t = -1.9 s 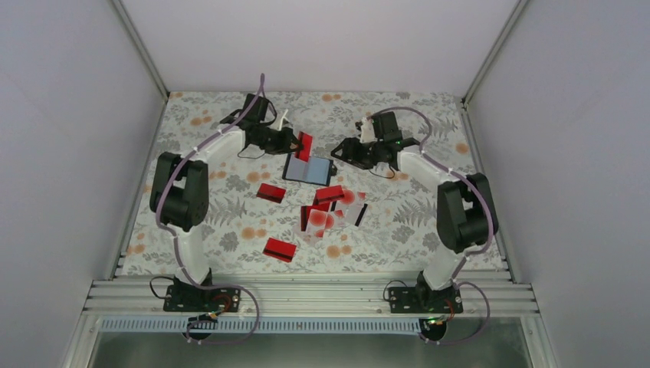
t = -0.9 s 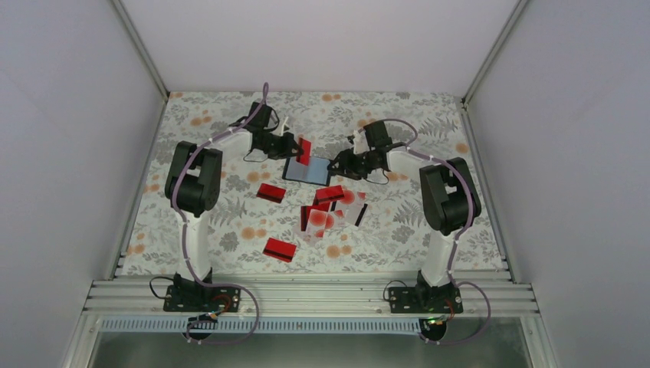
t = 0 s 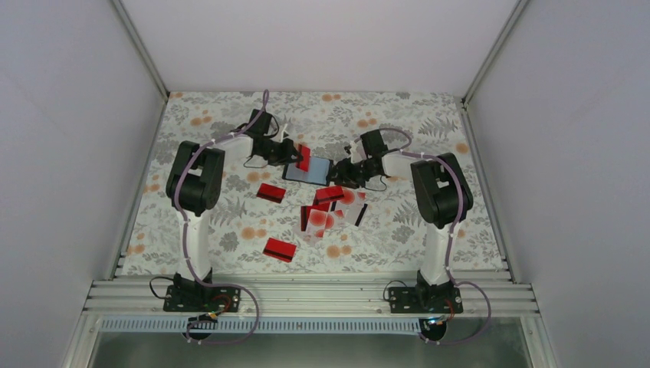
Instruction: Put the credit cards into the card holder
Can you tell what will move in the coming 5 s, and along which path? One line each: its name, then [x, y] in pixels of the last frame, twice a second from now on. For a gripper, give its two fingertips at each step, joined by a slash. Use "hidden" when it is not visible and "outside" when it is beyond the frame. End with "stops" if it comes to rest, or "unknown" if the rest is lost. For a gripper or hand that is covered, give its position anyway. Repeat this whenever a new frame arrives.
red credit card: [303, 158] [304, 161] [305, 164] stops
robot's left gripper: [302, 159]/[302, 159] [303, 162]/[303, 162] [304, 166]/[304, 165] [304, 167]/[304, 167] [305, 169]/[306, 169] [310, 170]/[310, 170] [310, 171]/[316, 169] [309, 169]/[319, 168] [309, 170]/[323, 170] [306, 168]/[330, 170] [304, 167]/[331, 170]

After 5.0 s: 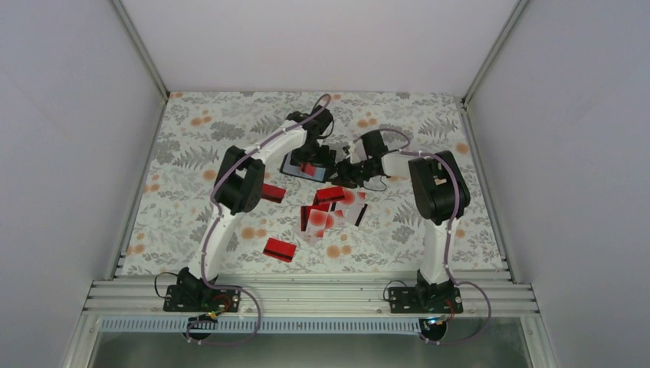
robot's left gripper: [304, 167]/[331, 170] [306, 170]/[333, 172] [302, 168]/[329, 170] [307, 163]/[332, 165] [305, 164]/[329, 167] [306, 166]/[330, 169] [309, 167]/[333, 168] [311, 167]/[335, 167] [312, 167]/[338, 166] [307, 165]/[333, 163] [295, 162]/[307, 162]
robot's right gripper: [325, 179]/[332, 183] [328, 180]/[334, 183] [328, 177]/[334, 180] [327, 173]/[333, 176] [326, 173]/[332, 176] [325, 174]/[331, 178] [325, 178]/[330, 181] [325, 177]/[330, 181] [326, 178]/[331, 181] [329, 173]/[334, 176] [327, 161]/[333, 164]

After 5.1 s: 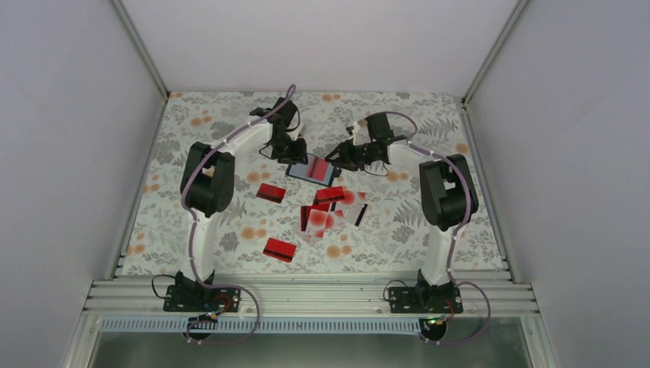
robot's left gripper: [297, 163]/[307, 163] [301, 169]/[308, 169] [302, 169]/[308, 169] [306, 172]/[312, 172] [309, 173]/[314, 173] [305, 171]/[310, 171] [301, 166]/[306, 167] [306, 168]/[311, 168] stops

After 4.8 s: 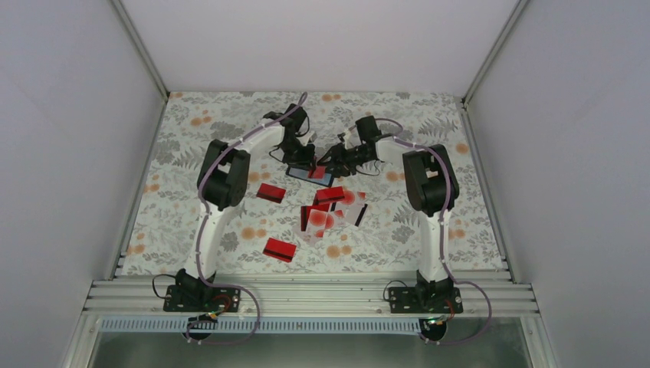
red credit card: [317, 169] [309, 167] [302, 167] [298, 168] stops
robot's left gripper: [311, 170]/[315, 170] [303, 167]/[308, 166] [297, 165]/[301, 163] [265, 159]/[276, 156] [254, 153]/[279, 145] [272, 188]/[296, 189] [256, 185]/[285, 190] [250, 195]/[277, 203] [253, 196]/[280, 206] stops
robot's right gripper: [317, 164]/[324, 171] [310, 159]/[316, 165] [297, 155]/[303, 161] [286, 155]/[292, 161] [301, 149]/[312, 150] [328, 183]/[348, 183] [304, 213]/[335, 214] [299, 228]/[330, 232] [301, 227]/[327, 231] [308, 231]/[327, 233] [308, 229]/[327, 232]

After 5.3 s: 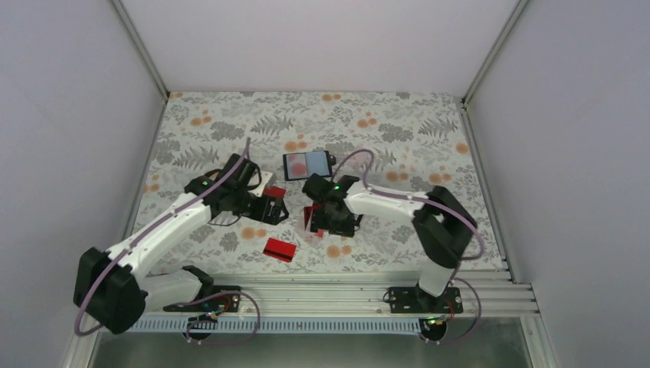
robot's left gripper: [261, 209]/[287, 215] [299, 216]/[327, 226] [305, 221]/[334, 231] [304, 226]/[327, 234] [304, 226]/[321, 232] [310, 227]/[326, 234] [309, 227]/[337, 237] [311, 228]/[334, 236] [315, 229]/[333, 236] stops
robot's right gripper: [317, 229]/[342, 233] [351, 200]/[379, 207] [362, 206]/[389, 211] [362, 208]/[389, 213] [362, 208]/[389, 213] [362, 207]/[388, 212] [362, 207]/[388, 212] [362, 207]/[388, 212] [362, 206]/[388, 211] [362, 207]/[388, 211] [360, 208]/[383, 217]

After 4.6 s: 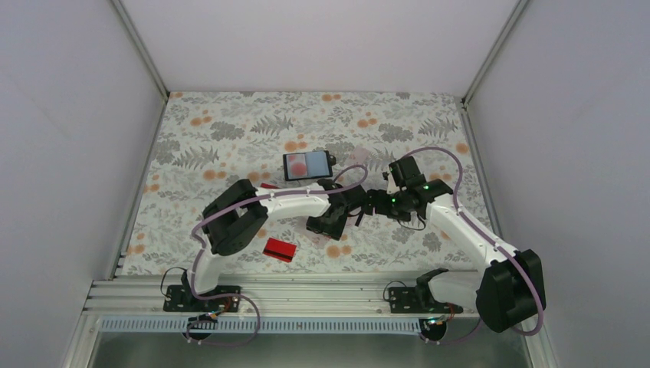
white card with red circles: [322, 225] [323, 224] hidden hidden hidden [330, 215] [330, 215] [331, 217] stops
robot's left gripper: [317, 230]/[333, 236] [317, 230]/[333, 236] [322, 232]/[337, 237] [329, 232]/[343, 237] [334, 230]/[347, 235] [309, 219]/[326, 221] [307, 218]/[317, 218] [313, 214]/[320, 214] [316, 213]/[322, 214] [320, 224]/[322, 224] [323, 223]/[324, 223]
robot's right gripper: [363, 206]/[389, 211] [359, 208]/[380, 219] [352, 210]/[367, 222] [349, 216]/[360, 227] [347, 219]/[355, 229] [342, 202]/[352, 208] [330, 199]/[341, 203] [325, 203]/[336, 205] [325, 205]/[336, 207] [326, 207]/[337, 209] [328, 212]/[339, 215]

